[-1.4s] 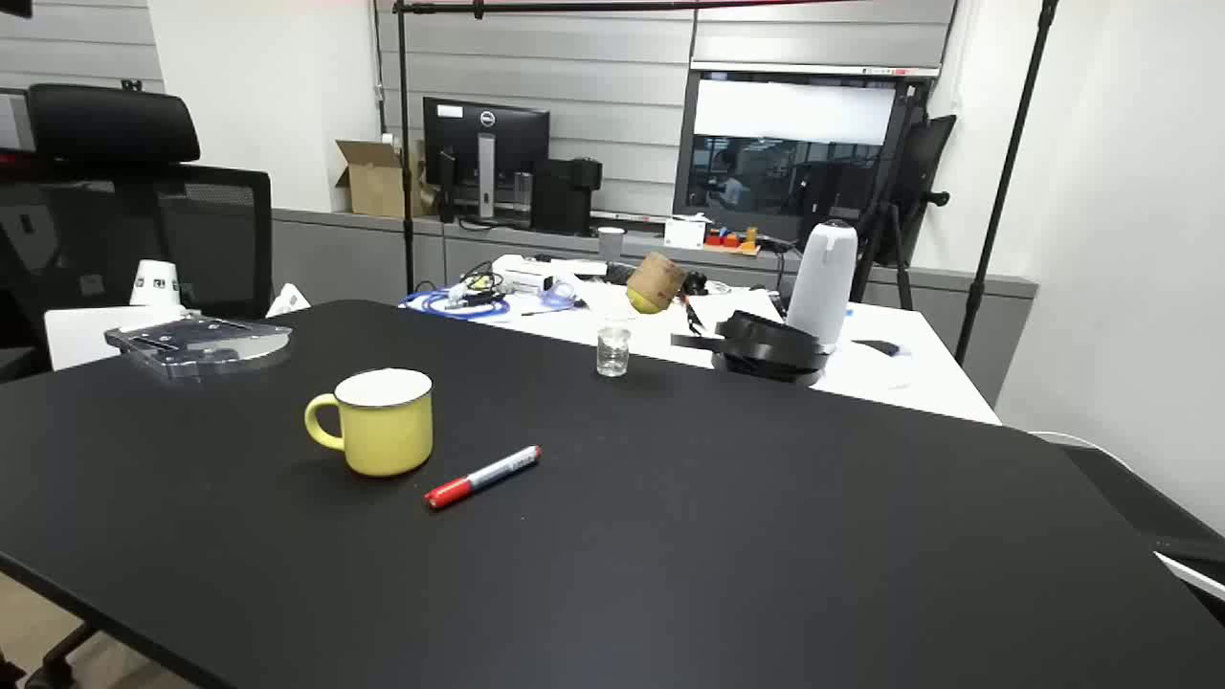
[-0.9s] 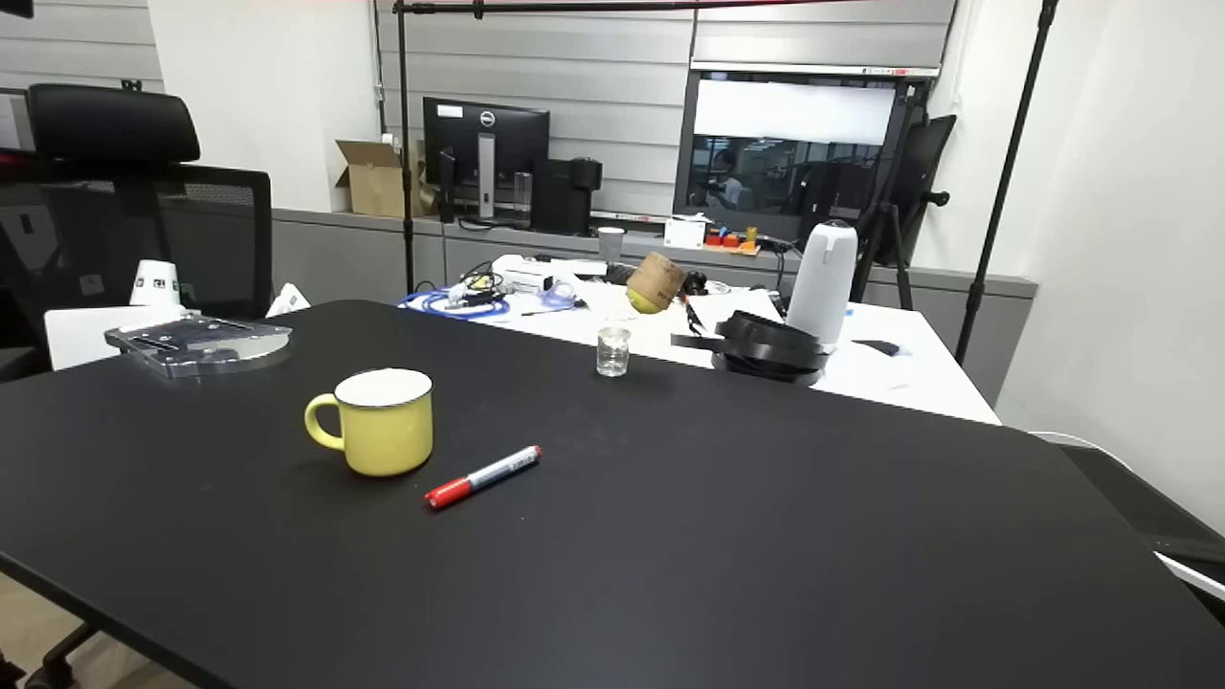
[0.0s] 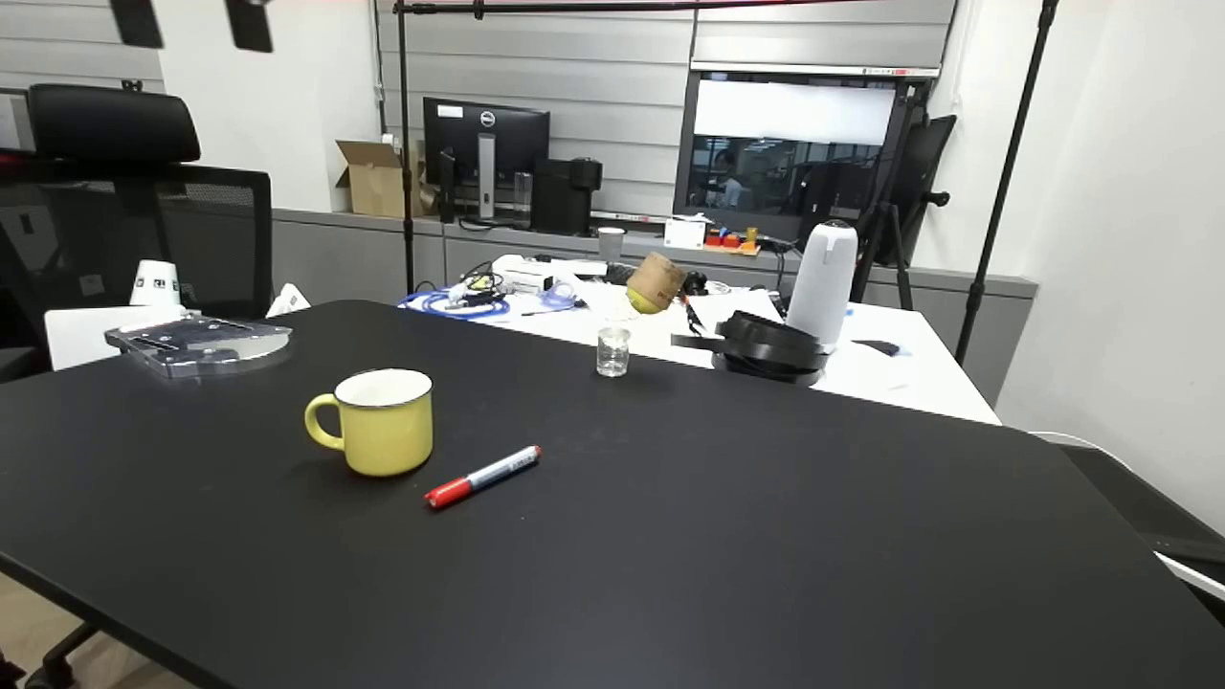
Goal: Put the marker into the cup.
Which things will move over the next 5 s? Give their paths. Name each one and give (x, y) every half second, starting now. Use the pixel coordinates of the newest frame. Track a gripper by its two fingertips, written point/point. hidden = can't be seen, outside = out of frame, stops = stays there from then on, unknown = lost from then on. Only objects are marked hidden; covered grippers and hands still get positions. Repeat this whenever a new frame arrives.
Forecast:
gripper: (252, 46)/(149, 42) (437, 140)/(351, 139) (445, 159)/(360, 156) (532, 224)/(452, 208) (563, 317)/(493, 292) (519, 382)/(458, 352) (506, 402)/(447, 372) (514, 441)/(459, 407) (520, 481)/(474, 441) (514, 496)/(471, 454) (502, 501)/(478, 477)

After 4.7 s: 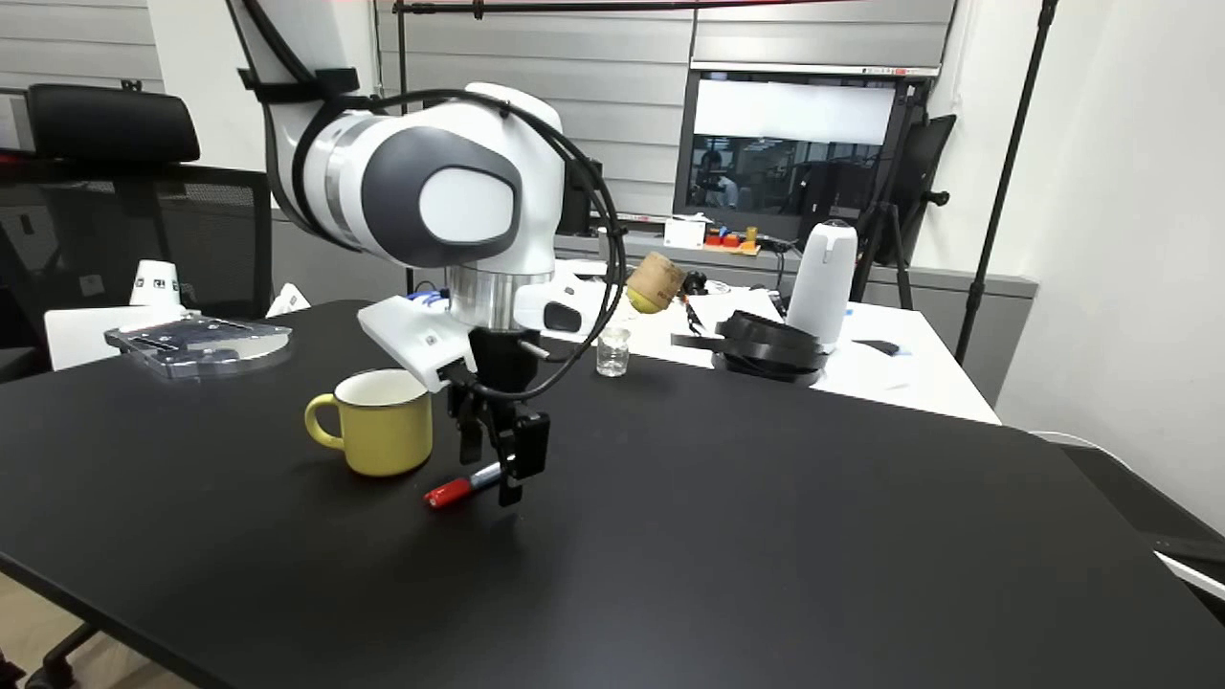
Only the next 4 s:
red-capped marker: (484, 477) (491, 482) (492, 457) (464, 382) (424, 338) (393, 341) (366, 345) (372, 366) (381, 404)
gripper: (510, 501)/(472, 463) (497, 498)/(482, 482) (494, 480)/(484, 471) (481, 395)/(468, 391) (406, 320)/(388, 316) (376, 330)/(357, 323) (371, 360)/(352, 351) (376, 373)/(358, 364) (393, 383)/(361, 366)

